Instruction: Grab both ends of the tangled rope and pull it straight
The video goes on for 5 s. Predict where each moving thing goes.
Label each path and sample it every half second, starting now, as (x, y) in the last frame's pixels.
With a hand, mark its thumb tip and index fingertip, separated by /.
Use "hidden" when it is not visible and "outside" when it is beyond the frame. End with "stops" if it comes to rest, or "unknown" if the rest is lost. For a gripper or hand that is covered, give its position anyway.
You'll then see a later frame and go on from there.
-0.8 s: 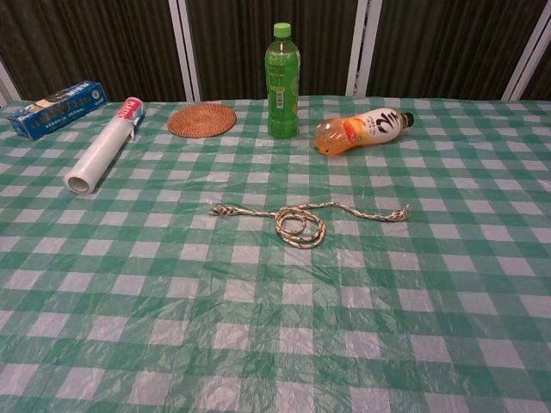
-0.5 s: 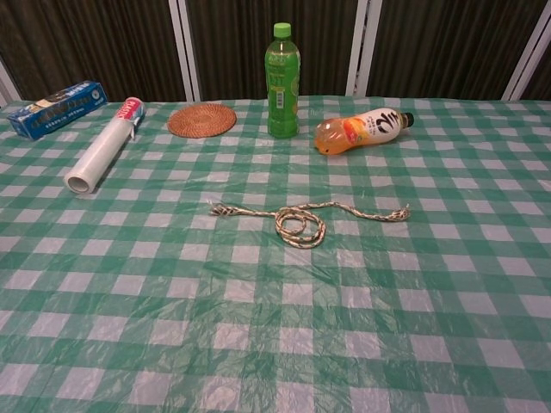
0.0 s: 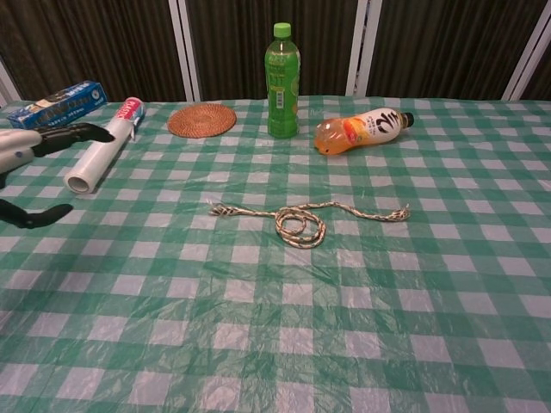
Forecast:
beige braided rope: (305, 221) (305, 221) (305, 221) (305, 221) (305, 221) (304, 221) (302, 221) (292, 221) (279, 220) (271, 220) (269, 220)
left robot hand: (71, 206)/(114, 139) (174, 206)/(198, 182) (207, 208)/(224, 192) (219, 214)/(232, 201) (225, 216)/(233, 206) (227, 215)/(231, 208) (224, 213)/(226, 206) (210, 209)/(212, 203) (194, 209)/(196, 203) (184, 210)/(186, 204) (182, 211)/(184, 205)
right robot hand: outside outside outside outside outside outside outside outside outside (392, 208)/(369, 178) (360, 216)/(347, 198)

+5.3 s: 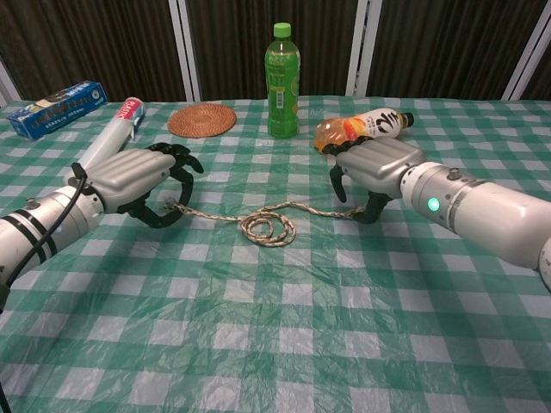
beige braided rope: (268, 220) (266, 221) (265, 221) (268, 216) (290, 211) (314, 215) (317, 220) (311, 222) (309, 221) (312, 222) (316, 224)
left robot hand: (181, 212)/(182, 206) (179, 213)/(181, 207) (176, 213)/(179, 207) (161, 209)/(163, 203) (132, 210)/(134, 203) (102, 208)/(104, 202) (77, 205)/(80, 198) (60, 206)/(62, 199) (53, 212)/(55, 205) (50, 217)/(59, 197) (39, 226)/(68, 173)
right robot hand: (354, 216)/(343, 201) (352, 218)/(347, 211) (355, 215)/(351, 209) (384, 195)/(381, 189) (455, 177)/(451, 171) (517, 183)/(513, 177) outside outside outside outside outside

